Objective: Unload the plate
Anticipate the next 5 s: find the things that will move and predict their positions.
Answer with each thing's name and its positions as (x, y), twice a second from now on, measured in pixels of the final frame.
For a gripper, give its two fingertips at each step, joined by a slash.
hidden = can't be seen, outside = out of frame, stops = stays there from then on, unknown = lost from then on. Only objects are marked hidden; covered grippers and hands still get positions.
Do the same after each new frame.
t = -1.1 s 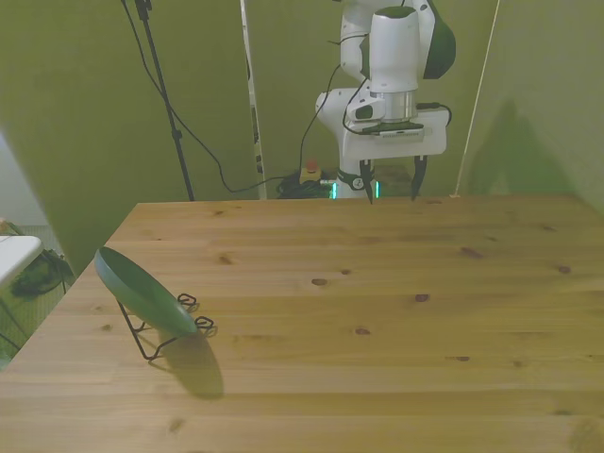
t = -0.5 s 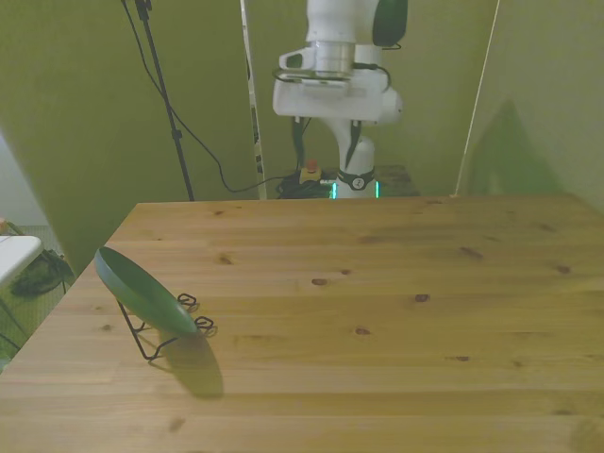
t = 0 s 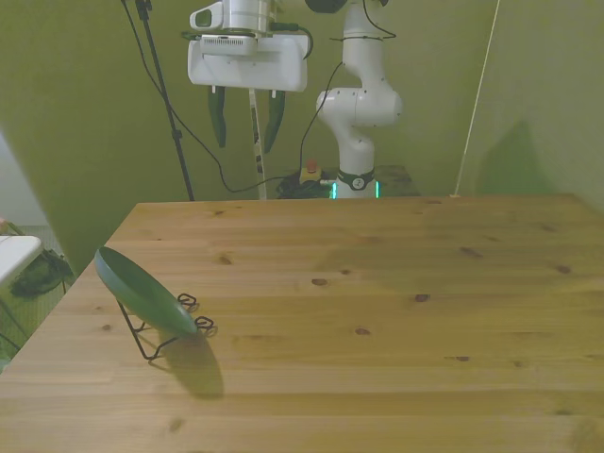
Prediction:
green plate: (145, 293) (145, 293) (145, 293) (145, 293) (145, 293) (145, 293) (145, 293) (145, 294) (150, 284) (226, 255) (314, 284)
gripper: (224, 143)/(265, 148) (153, 148)/(195, 158) (90, 158)/(128, 169) (69, 190)/(116, 198) (68, 237)/(120, 242) (68, 255)/(120, 260) (72, 261)/(115, 265) (88, 265)/(106, 266) (91, 254)/(93, 254) (153, 211)/(153, 211) (268, 284)/(268, 284)

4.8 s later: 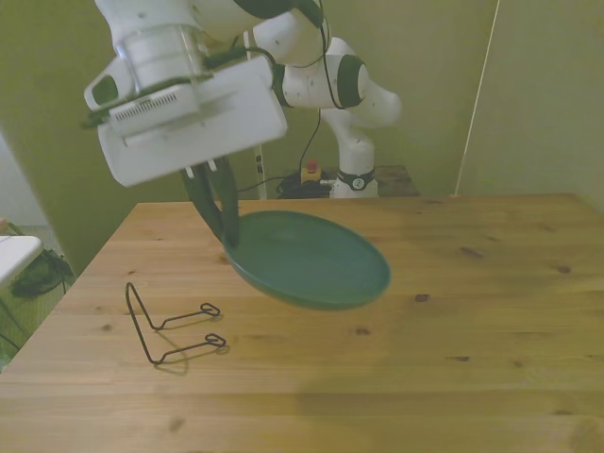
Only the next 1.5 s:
green plate: (306, 260) (328, 321) (338, 359) (333, 364)
gripper: (231, 241)/(231, 241) (285, 328)/(285, 328) (275, 354)/(275, 354) (271, 355)/(271, 355)

